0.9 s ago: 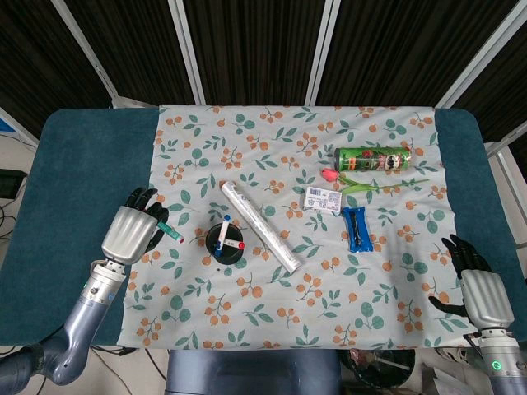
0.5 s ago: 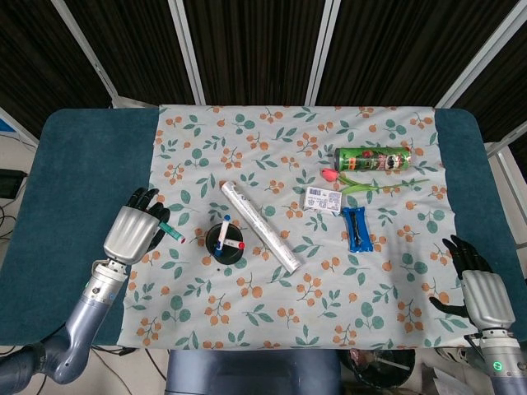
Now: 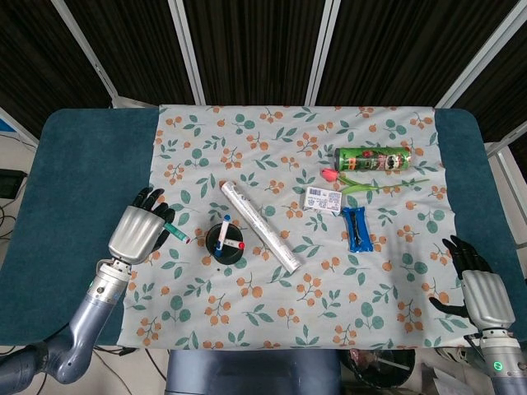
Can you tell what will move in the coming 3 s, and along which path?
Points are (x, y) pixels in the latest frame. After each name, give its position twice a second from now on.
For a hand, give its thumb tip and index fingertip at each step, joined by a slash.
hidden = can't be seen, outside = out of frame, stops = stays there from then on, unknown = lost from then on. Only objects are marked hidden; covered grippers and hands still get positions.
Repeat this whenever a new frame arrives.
green marker with red ends: (172, 230) (175, 230) (200, 235) (222, 238) (231, 242) stops
left robot hand: (169, 230)/(170, 221) (171, 230)/(174, 222) (198, 240)/(199, 227) (219, 251)/(223, 229) (229, 253)/(236, 225) (226, 249)/(233, 217) (217, 246)/(223, 211)

